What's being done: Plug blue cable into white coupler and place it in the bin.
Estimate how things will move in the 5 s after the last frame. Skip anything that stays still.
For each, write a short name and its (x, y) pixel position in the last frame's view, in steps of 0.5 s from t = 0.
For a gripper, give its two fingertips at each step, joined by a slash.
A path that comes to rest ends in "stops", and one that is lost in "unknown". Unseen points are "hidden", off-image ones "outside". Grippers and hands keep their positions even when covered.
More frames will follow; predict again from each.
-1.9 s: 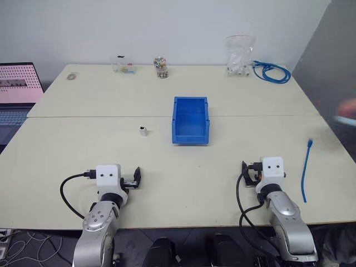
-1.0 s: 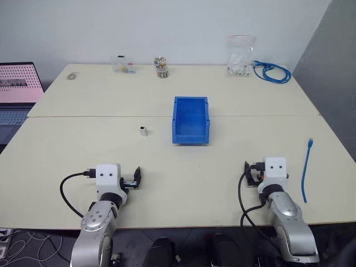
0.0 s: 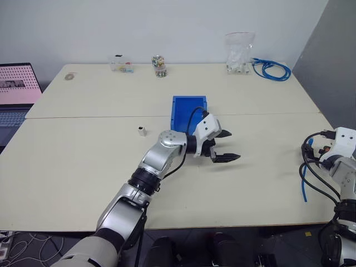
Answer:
short blue ethernet cable: (305, 170) (306, 171) (307, 173) (288, 173) (247, 174) (206, 174) (195, 175) (199, 175) (198, 174) (211, 159) (239, 149)
left gripper: (232, 134)/(241, 156) (228, 137)/(236, 159) (224, 139)/(232, 162) (203, 151)/(211, 174) (172, 166)/(187, 185) (142, 181)/(164, 195) (150, 172)/(158, 192) (164, 166)/(166, 185) (164, 172)/(165, 180) (181, 170)/(183, 174) (201, 169)/(203, 172)
right gripper: (304, 144)/(328, 139) (301, 150)/(317, 145) (298, 155)/(306, 151) (274, 157)/(277, 153) (236, 169)/(238, 159) (198, 180)/(198, 164) (207, 191)/(216, 169) (217, 186)/(232, 167) (219, 179)/(234, 160) (211, 193)/(221, 174) (200, 171)/(202, 165)

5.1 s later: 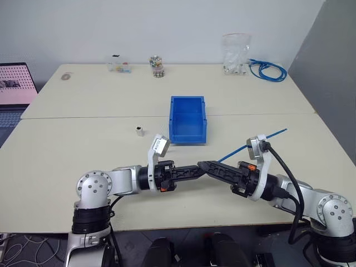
short blue ethernet cable: (245, 147) (243, 147) (243, 146) (242, 139) (243, 132) (246, 133) (246, 135) (246, 135) (230, 133) (220, 136) (217, 137)
white coupler: (140, 131) (140, 131) (140, 131) (141, 131) (145, 130) (146, 129) (144, 131) (156, 146) (193, 185) stops
left gripper: (205, 169)/(206, 172) (207, 169)/(208, 172) (202, 174)/(205, 178) (167, 180)/(177, 191) (121, 138)/(148, 143) (135, 127)/(161, 133) (144, 127)/(155, 130) (157, 144)/(164, 149) (202, 186)/(202, 194) stops
right gripper: (197, 165)/(199, 162) (199, 162)/(200, 159) (200, 158)/(201, 157) (202, 152)/(204, 150) (202, 146)/(203, 144) (204, 147)/(206, 145) (205, 149)/(206, 146) (205, 149)/(206, 146) (192, 172)/(194, 169) (187, 174)/(189, 170) (185, 176)/(186, 171)

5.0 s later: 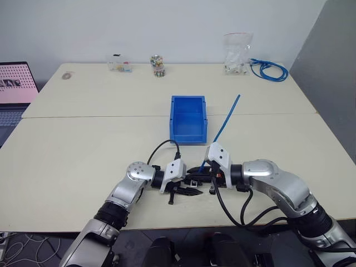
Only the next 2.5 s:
short blue ethernet cable: (217, 137) (215, 137) (210, 140) (209, 142) (219, 112) (220, 91)
white coupler: (194, 184) (193, 184) hidden hidden (192, 152) (191, 124)
left gripper: (202, 185)/(203, 193) (202, 185)/(203, 193) (202, 185)/(202, 193) (201, 186)/(201, 194) (182, 162)/(191, 187) (157, 138)/(180, 147)
right gripper: (185, 176)/(186, 171) (183, 178)/(185, 173) (181, 181)/(183, 176) (180, 182)/(182, 178) (186, 145)/(188, 142) (190, 110)/(191, 107)

